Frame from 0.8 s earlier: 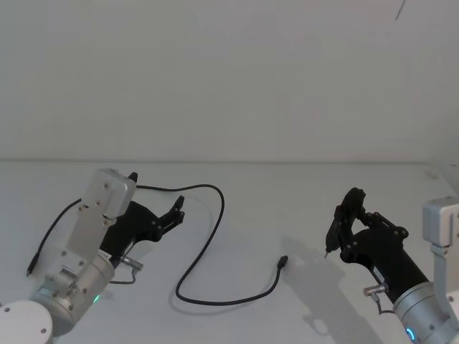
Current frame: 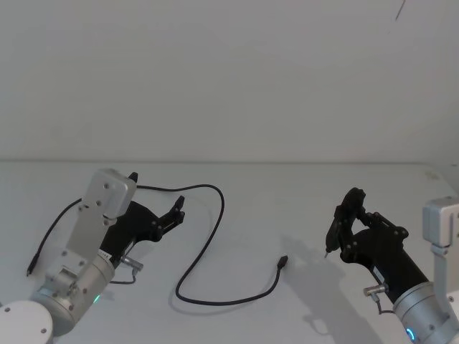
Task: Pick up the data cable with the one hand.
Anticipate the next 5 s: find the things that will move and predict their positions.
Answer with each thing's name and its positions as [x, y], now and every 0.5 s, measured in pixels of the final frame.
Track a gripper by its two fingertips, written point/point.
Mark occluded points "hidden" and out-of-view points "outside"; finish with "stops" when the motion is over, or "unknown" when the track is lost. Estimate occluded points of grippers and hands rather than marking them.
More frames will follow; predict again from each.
robot's left gripper: [137, 175]/[182, 199] [137, 175]/[182, 199] [137, 175]/[182, 199] [137, 175]/[182, 199] [143, 176]/[186, 202] [165, 185]/[204, 217] [192, 206]/[223, 247] [215, 236]/[239, 282] [223, 254]/[248, 298] [234, 272]/[258, 316] [241, 284]/[258, 315]

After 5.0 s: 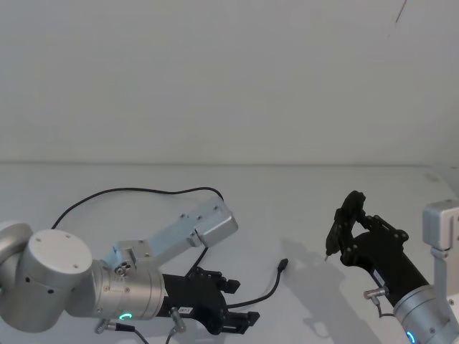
black data cable: [171, 244] [171, 240] [170, 240] [173, 241] [184, 242] [188, 243] stops
black electric screwdriver: [345, 222] [345, 219] [345, 219] [351, 206] [368, 185] [380, 179] [389, 175] [381, 188] [370, 199] [368, 200] [365, 202]
robot's left gripper: [241, 284]/[258, 315] [246, 296]/[252, 306] [246, 300]/[248, 303] [252, 299]/[253, 303] [261, 296]/[262, 300] stops
robot's right gripper: [340, 213]/[354, 210] [340, 213]/[354, 210] [340, 213]/[354, 210] [347, 200]/[361, 196] [364, 175]/[378, 170] [375, 165]/[389, 162] [387, 162]/[401, 160] [378, 178]/[390, 176] [365, 187]/[377, 185] [364, 187]/[376, 184] [361, 189]/[373, 187]

